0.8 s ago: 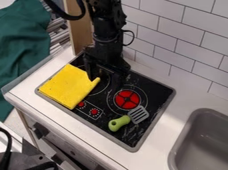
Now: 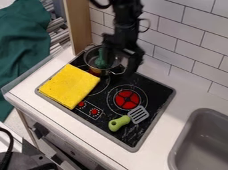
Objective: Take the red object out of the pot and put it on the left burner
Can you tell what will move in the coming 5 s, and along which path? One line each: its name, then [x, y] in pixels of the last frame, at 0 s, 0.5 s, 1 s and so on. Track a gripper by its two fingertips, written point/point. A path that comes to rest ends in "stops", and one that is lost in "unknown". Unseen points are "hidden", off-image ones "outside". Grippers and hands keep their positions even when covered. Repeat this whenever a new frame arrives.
green toy broccoli: [104, 60] [104, 60] [104, 60] [104, 60] [104, 60] [104, 60] [102, 59] [102, 59] [80, 60] [56, 65] [62, 61]
black robot gripper: [106, 64]/[129, 76] [110, 57]/[132, 67] [114, 49]/[135, 58] [108, 45]/[128, 52] [96, 42]/[116, 49] [91, 50]/[110, 56] [94, 54]/[104, 58] [95, 55]/[102, 57] [72, 56]/[80, 59] [47, 61]/[56, 64] [53, 57]/[63, 60]

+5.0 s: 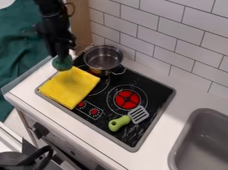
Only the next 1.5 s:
green toy broccoli: [62, 61] [62, 66] [66, 72] [69, 79]
black robot gripper: [53, 57]/[63, 60] [53, 62]/[62, 65] [55, 64]/[68, 69] [58, 66]/[73, 73]

